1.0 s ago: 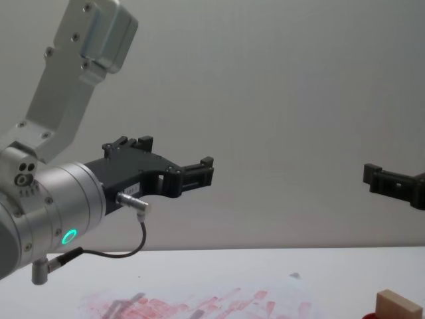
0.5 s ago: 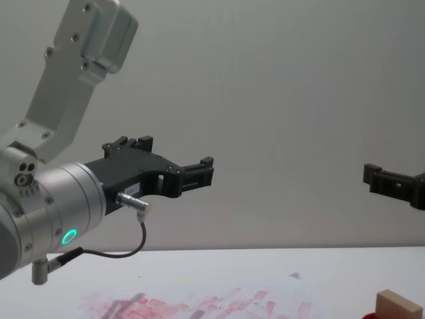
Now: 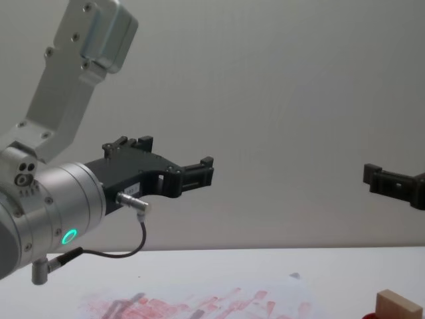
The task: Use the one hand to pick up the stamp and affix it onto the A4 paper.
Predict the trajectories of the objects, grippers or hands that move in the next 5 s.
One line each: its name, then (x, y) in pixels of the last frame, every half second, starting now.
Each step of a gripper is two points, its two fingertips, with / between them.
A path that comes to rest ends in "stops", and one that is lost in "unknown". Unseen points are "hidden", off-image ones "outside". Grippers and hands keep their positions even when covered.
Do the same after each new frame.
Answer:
wooden block stamp: (398, 312) (398, 312) (398, 312) (398, 312) (398, 312) (398, 312) (395, 312) (379, 288) (359, 257) (306, 237) (272, 266)
robot's right gripper: (362, 177)/(420, 166) (370, 184)/outside (398, 234)/outside (393, 277)/outside (372, 307)/outside (366, 318)/(415, 304) (376, 318)/(400, 310) (381, 316)/(394, 312) (352, 267)/(364, 262) (292, 236)/(303, 231) (257, 268)/(268, 263)

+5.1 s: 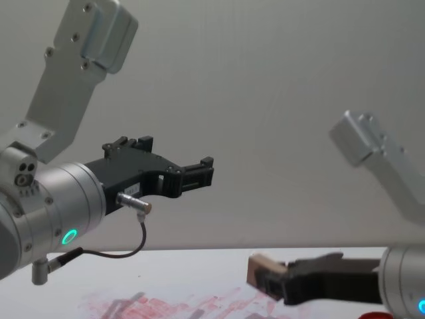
wooden block stamp: (267, 274) (267, 302) (267, 311) (278, 272) (320, 235) (386, 245) (411, 288) (408, 299) (402, 302) (400, 306) (397, 310)
robot's right gripper: (255, 279)/(266, 274) outside/(266, 318) outside (259, 279)/(270, 274) (308, 220)/(320, 216) (373, 247)/(385, 243) (399, 293)/(412, 289) (399, 305)/(411, 302) (384, 301)/(396, 298) (370, 302)/(396, 293) (357, 305)/(406, 290)

